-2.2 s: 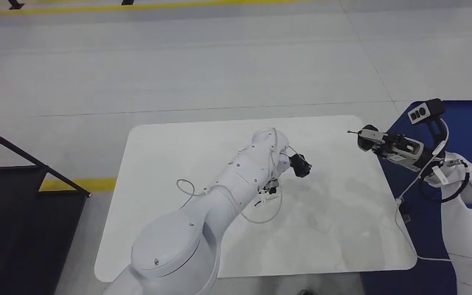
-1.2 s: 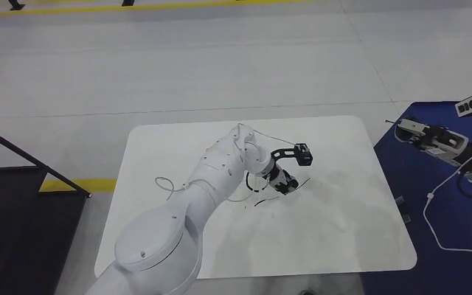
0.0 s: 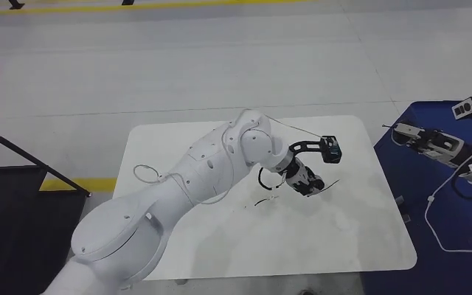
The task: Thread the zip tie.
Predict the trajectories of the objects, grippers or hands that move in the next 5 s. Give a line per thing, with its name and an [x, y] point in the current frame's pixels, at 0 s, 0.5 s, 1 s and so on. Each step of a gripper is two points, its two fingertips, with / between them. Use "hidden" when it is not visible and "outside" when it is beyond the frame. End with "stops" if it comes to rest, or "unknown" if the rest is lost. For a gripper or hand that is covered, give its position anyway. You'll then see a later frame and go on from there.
black zip tie: [324, 190] [344, 211] [348, 211] [334, 198] [334, 198] [369, 237] [364, 234] [359, 231] [360, 240] stops
black zip tie: [401, 130] [401, 129] [400, 132] [389, 165] [389, 165] [386, 175] [382, 183] [378, 191] [375, 208] [377, 214] [378, 216]
robot's left gripper: [318, 193]/[318, 193] [338, 215]/[338, 216] [342, 217]/[342, 218] [329, 204]/[330, 204] [329, 204]/[330, 204] [365, 245]/[365, 246] [366, 232]/[367, 232] [358, 236]/[358, 236] [363, 242]/[364, 242] [360, 246]/[360, 246] [361, 242]/[361, 241]
robot's right gripper: [393, 126]/[393, 126] [394, 125]/[394, 125] [392, 128]/[392, 128] [381, 162]/[381, 162] [381, 162]/[381, 162] [377, 171]/[377, 171] [369, 185]/[369, 185] [368, 191]/[368, 190] [361, 209]/[361, 209] [366, 214]/[366, 214] [365, 216]/[365, 216]

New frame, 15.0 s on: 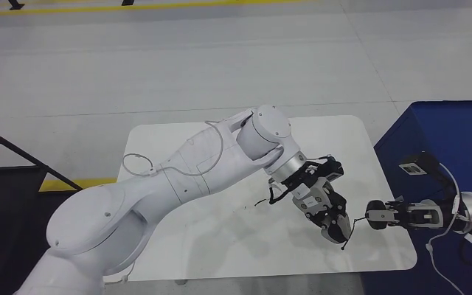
black zip tie: [350, 235] [354, 235] [358, 233] [357, 228] [353, 230] [350, 228] [350, 225] [351, 223] [358, 208] [370, 178] [370, 169]
black zip tie: [376, 216] [376, 216] [376, 216] [374, 217] [373, 217] [371, 217] [372, 215] [373, 213] [377, 202] [385, 181] [386, 172]
robot's left gripper: [352, 239]/[352, 239] [355, 240]/[355, 240] [362, 239]/[363, 239] [360, 231]/[360, 231] [356, 232]/[356, 232] [353, 230]/[353, 230] [350, 232]/[351, 232] [340, 238]/[359, 231] [313, 214]/[365, 192] [322, 205]/[366, 174] [340, 185]/[344, 131]
robot's right gripper: [365, 216]/[365, 216] [365, 216]/[365, 216] [364, 216]/[363, 215] [362, 217]/[362, 217] [361, 218]/[360, 218] [360, 218]/[360, 217] [359, 216]/[359, 216] [360, 215]/[360, 215] [368, 199]/[368, 199] [375, 180]/[375, 180] [396, 164]/[396, 164]

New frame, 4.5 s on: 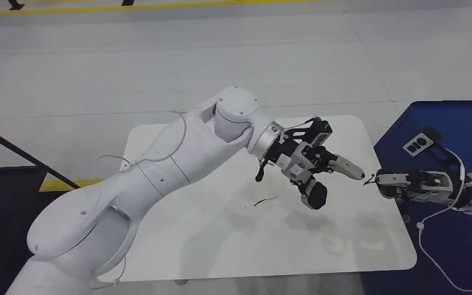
black zip tie: [370, 178] [370, 169] [371, 160] [371, 151] [374, 147] [377, 143] stops
black zip tie: [385, 181] [386, 172] [388, 163] [389, 154] [392, 151] [395, 148] stops
robot's left gripper: [322, 205]/[366, 174] [340, 185]/[344, 131] [353, 161]/[347, 129] [367, 163]/[348, 128] [376, 153]/[366, 136] [377, 150]/[374, 144] [379, 146]/[379, 145] [380, 148]/[377, 141] [377, 145]/[377, 144] [381, 154]/[371, 136] [377, 144]/[377, 143]
robot's right gripper: [375, 180]/[375, 180] [396, 164]/[396, 164] [391, 151]/[390, 151] [380, 150]/[379, 150] [380, 147]/[379, 147] [384, 144]/[383, 145] [383, 146]/[382, 146] [383, 145]/[382, 146] [385, 144]/[384, 145] stops

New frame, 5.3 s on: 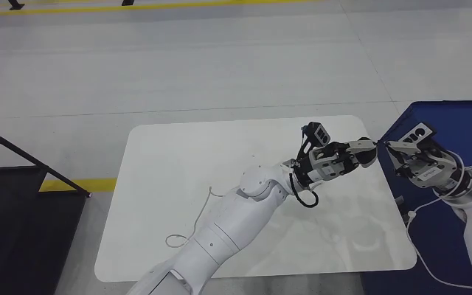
black zip tie: [376, 142] [382, 144] [388, 146] [383, 148] [371, 156] [354, 168] [337, 181] [307, 177] [277, 174] [265, 187] [261, 197]
black zip tie: [399, 147] [408, 142] [417, 138] [418, 139] [406, 146] [385, 156] [364, 165] [331, 162] [298, 158] [278, 172] [268, 184]
robot's left gripper: [378, 143]/[378, 143] [379, 147]/[379, 146] [380, 155]/[380, 154] [374, 164]/[374, 164] [355, 170]/[352, 142] [301, 130]/[288, 112] [289, 151]/[294, 154] [210, 147]/[232, 157] stops
robot's right gripper: [386, 143]/[386, 144] [394, 142]/[393, 143] [411, 133]/[410, 133] [413, 135]/[412, 136] [414, 137]/[413, 137] [384, 146]/[383, 147] [355, 162]/[354, 162] [309, 197]/[309, 198] [295, 154]/[295, 155] [271, 177]/[272, 178] [275, 127]/[278, 171]

